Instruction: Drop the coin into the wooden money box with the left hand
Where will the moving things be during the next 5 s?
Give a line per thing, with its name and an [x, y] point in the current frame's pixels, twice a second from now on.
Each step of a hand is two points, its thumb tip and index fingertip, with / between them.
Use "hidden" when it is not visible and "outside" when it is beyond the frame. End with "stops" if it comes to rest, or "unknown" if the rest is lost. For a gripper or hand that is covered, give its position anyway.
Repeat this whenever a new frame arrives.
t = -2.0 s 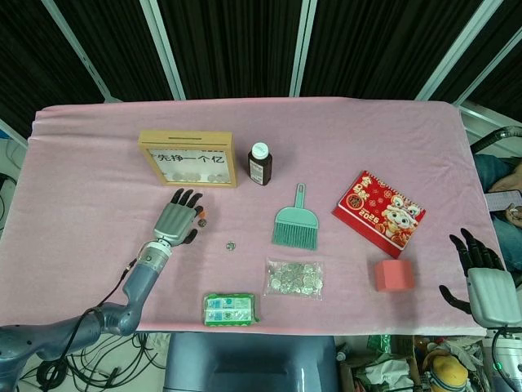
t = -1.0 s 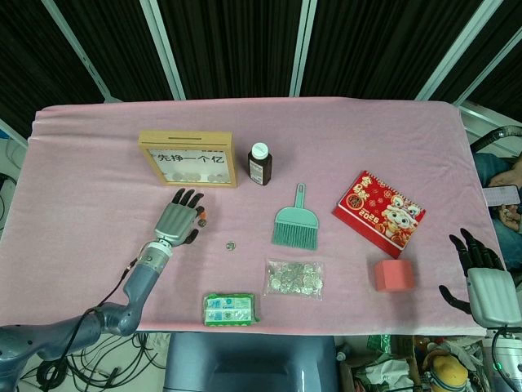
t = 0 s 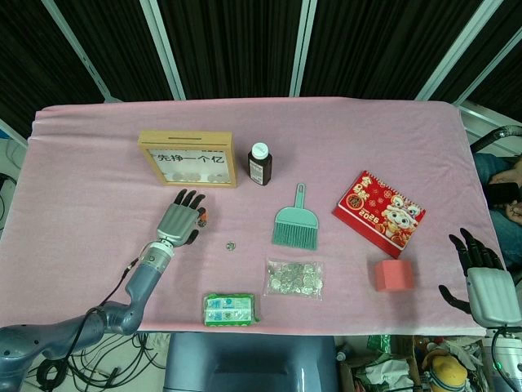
left robot hand: [197, 230]/[204, 220] [197, 230]/[203, 222] [197, 229]/[203, 222] [198, 227]/[203, 222] [199, 225]/[203, 221] [202, 223]/[206, 218] [202, 222]/[206, 217] [202, 222]/[205, 217] stops

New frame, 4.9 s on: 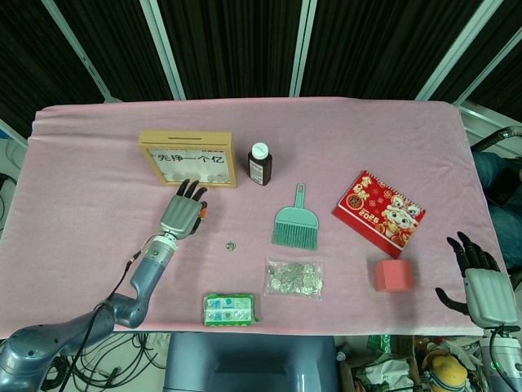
silver coin: [201, 219] [198, 217] [167, 203] [152, 158] [160, 129] [176, 123] [182, 131] [184, 134] [184, 136] [185, 137] hidden
left robot hand: [200, 220]/[202, 217] [197, 217]/[199, 215] [165, 203]/[167, 200] [150, 160]/[153, 156] [157, 131]/[159, 126] [174, 124]/[176, 121] [179, 131]/[182, 128] [181, 134]/[184, 131] [183, 136]/[185, 132] [184, 138]/[186, 133] [184, 133]/[194, 96]

